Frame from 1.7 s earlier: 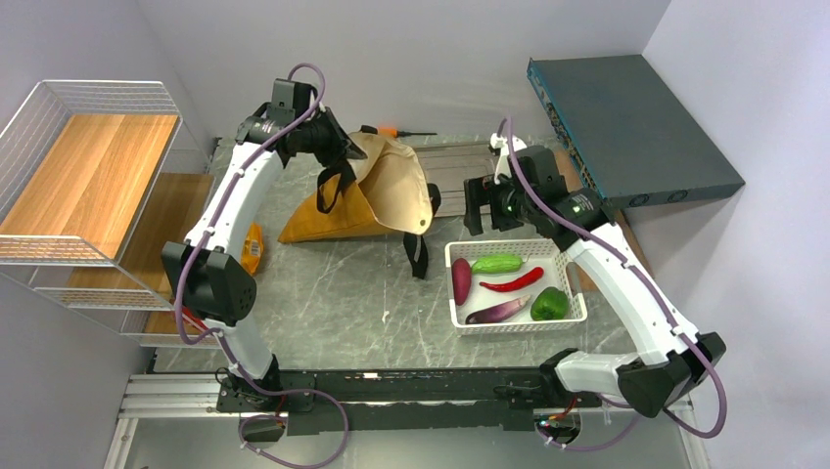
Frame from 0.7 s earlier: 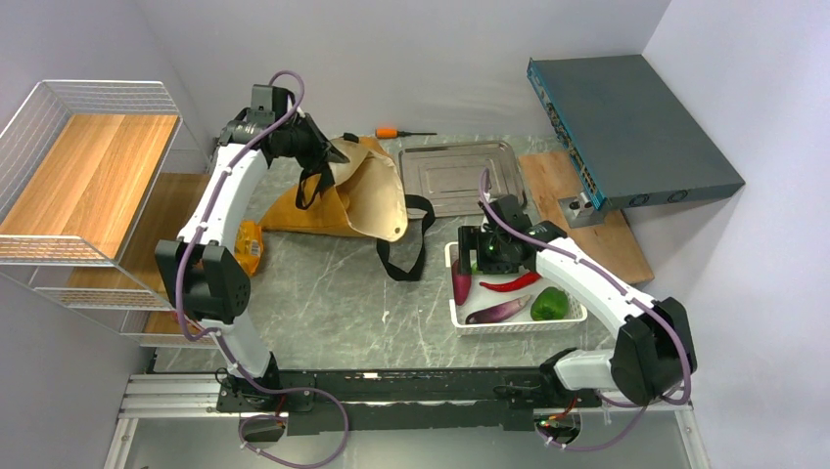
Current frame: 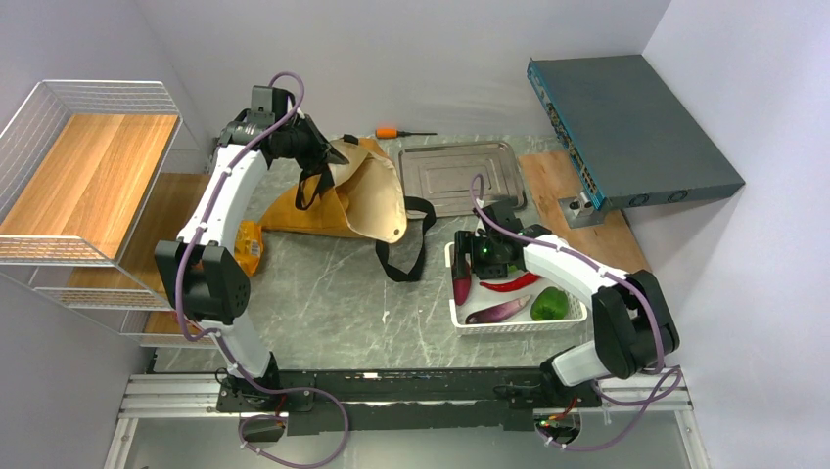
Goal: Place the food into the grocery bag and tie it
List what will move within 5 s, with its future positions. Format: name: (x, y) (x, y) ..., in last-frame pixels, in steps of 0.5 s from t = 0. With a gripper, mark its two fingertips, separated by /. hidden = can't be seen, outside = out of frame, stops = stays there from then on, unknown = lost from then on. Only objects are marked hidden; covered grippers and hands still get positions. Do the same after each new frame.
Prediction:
magenta sweet potato: (462, 281) (460, 282) (457, 281) (457, 280) (461, 274) (465, 261) (469, 239) (473, 217) (453, 188) (425, 168) (395, 165)
robot's right gripper: (453, 276)/(479, 277) (451, 279)/(469, 280) (456, 278)/(464, 278) (458, 278)/(467, 278) (463, 275)/(471, 274) (463, 261)/(473, 260) (471, 253)/(481, 252) (474, 221)/(484, 220) (452, 187)/(461, 186) (417, 172)/(425, 170) (387, 166)/(395, 164)

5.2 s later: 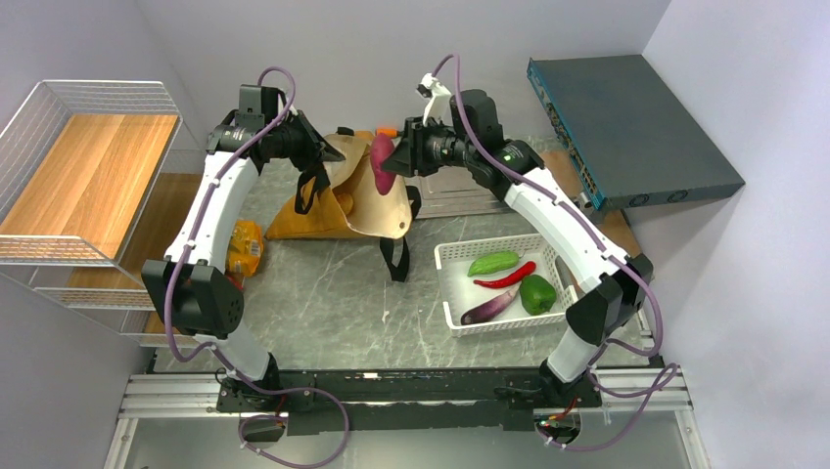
magenta sweet potato: (383, 165) (351, 213) stops
robot's right gripper: (384, 166)/(392, 163) (376, 165)/(401, 158) (382, 173)/(407, 166) (403, 184)/(431, 174) (451, 221)/(486, 215) (479, 236)/(514, 236) (505, 257)/(533, 261) (518, 259)/(540, 265) (525, 264)/(537, 268) (522, 267)/(535, 271) (519, 270)/(533, 275)

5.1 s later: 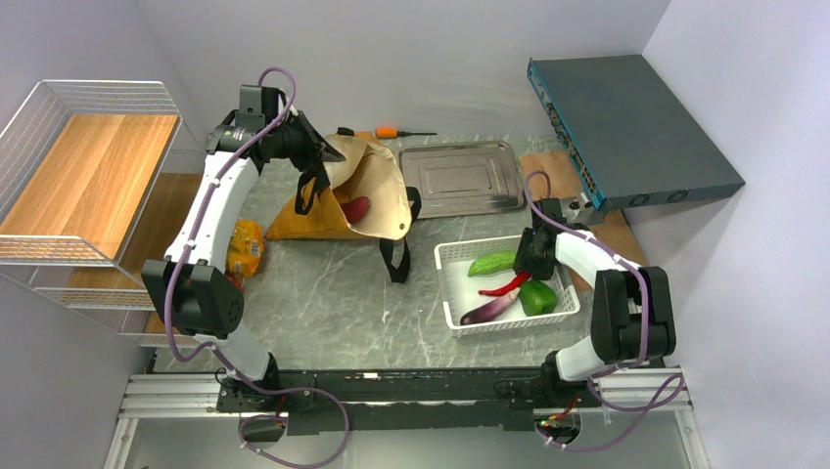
tan grocery bag with black handles: (351, 193) (351, 193) (351, 193) (350, 193) (349, 194) (349, 194) (349, 195) (349, 195) (349, 196) (356, 188) (367, 177)
magenta sweet potato: (351, 210) (351, 210) (351, 210) (350, 210) (349, 211) (349, 211) (348, 209) (347, 206) (347, 203) (356, 196) (370, 188)
red chili pepper: (510, 284) (512, 285) (506, 253) (485, 226) (454, 203) (423, 180) (398, 185) (376, 197) (354, 210) hidden hidden
robot's left gripper: (343, 159)/(343, 159) (343, 159)/(343, 159) (342, 159)/(342, 159) (342, 159)/(342, 159) (342, 158)/(342, 158) (341, 158)/(341, 158) (342, 161)/(342, 161) (341, 161)/(341, 161) (341, 161)/(341, 161) (340, 157)/(340, 157) (342, 140)/(342, 140)
robot's right gripper: (518, 272)/(532, 277) (519, 270)/(528, 273) (521, 229)/(530, 232) (496, 195)/(503, 197) (475, 171)/(481, 170) (428, 158)/(434, 154) (378, 147)/(384, 142) (362, 154)/(374, 144) (359, 152)/(377, 138) (377, 154)/(399, 141) (415, 154)/(439, 146)

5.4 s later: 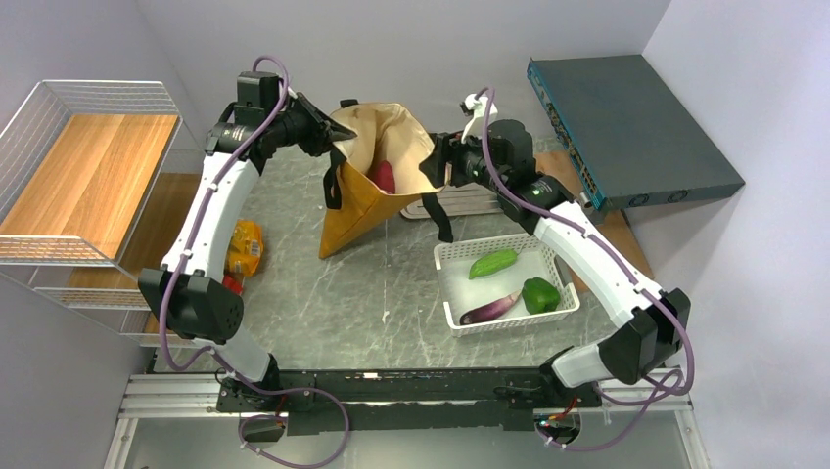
tan grocery bag with black handles: (376, 167) (378, 165) (379, 163) (389, 161) (414, 149) (420, 163) (404, 207) (415, 196) (433, 199) (447, 204) (454, 209)
magenta sweet potato: (383, 180) (385, 178) (385, 176) (398, 175) hidden hidden (414, 192) hidden hidden hidden hidden
robot's left gripper: (355, 135)/(355, 135) (353, 127)/(353, 127) (357, 131)/(357, 131) (358, 135)/(360, 132) (338, 145)/(358, 123) (321, 152)/(345, 137) (321, 167)/(341, 156) (299, 194)/(325, 188) (273, 212)/(299, 212) (245, 236)/(288, 227) (247, 252)/(285, 239)
robot's right gripper: (421, 165)/(445, 158) (429, 166)/(447, 162) (424, 168)/(427, 167) (429, 157)/(430, 157) (451, 150)/(452, 150) (447, 117)/(447, 117) (407, 158)/(407, 157) (420, 133)/(421, 133) (416, 144)/(417, 144) (423, 165)/(424, 165) (434, 168)/(435, 168)

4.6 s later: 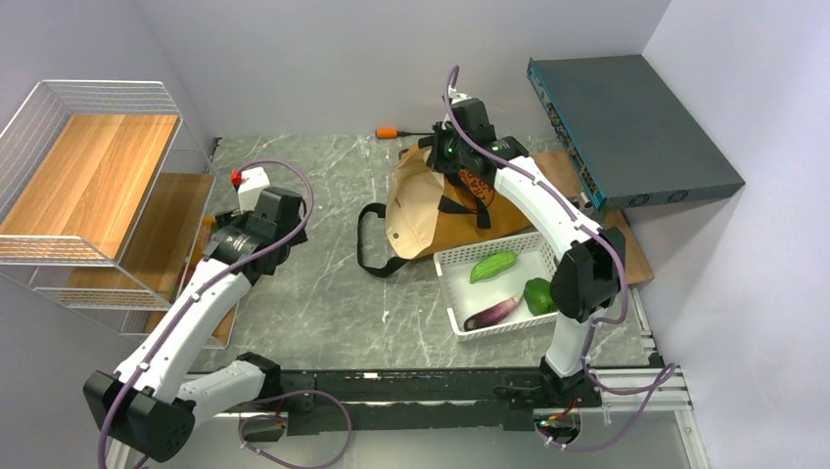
orange snack pouch: (231, 245) (230, 243) (230, 242) (230, 242) (230, 242) (229, 242) (234, 244) (269, 248) (283, 247) (282, 242) (282, 239)
red snack packet: hidden hidden hidden (196, 299) (195, 300) (198, 303) (214, 302) hidden (198, 299) stops
robot's left gripper: (244, 245)/(286, 231) (246, 247)/(284, 242) (233, 245)/(264, 259) (230, 247)/(254, 265) (230, 251)/(248, 265) (237, 255)/(237, 255) (256, 251)/(256, 251) (292, 242)/(292, 242) (293, 239)/(326, 251) (291, 243)/(315, 266) (296, 248)/(296, 248)
robot's right gripper: (427, 164)/(428, 164) (437, 169)/(438, 169) (443, 172)/(444, 172) (444, 173)/(445, 173) (444, 173)/(445, 173) stops

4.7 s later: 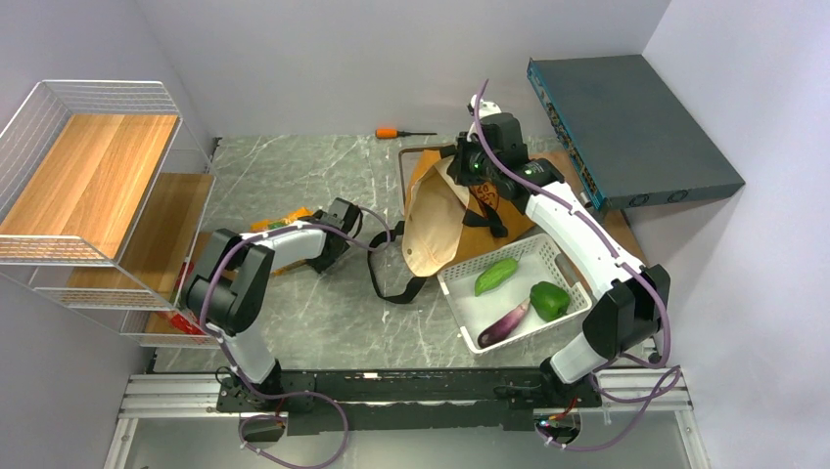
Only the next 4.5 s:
orange snack pouch: (283, 240) (284, 240) (301, 243) (328, 227) (342, 222) (362, 225) (386, 230) (406, 226) (418, 216) (427, 206)
red snack packet: (193, 299) (194, 299) (198, 299) (209, 299) (213, 302) (215, 304) (215, 304) (215, 304) (215, 304) (208, 306)
robot's left gripper: (290, 242)/(307, 261) (299, 246)/(299, 246) (316, 237)/(316, 237) (326, 221)/(326, 221) (339, 222)/(339, 222) (353, 225)/(353, 225) (377, 229)/(377, 229) (404, 226)/(404, 226) (415, 216)/(415, 216) (421, 206)/(421, 206)

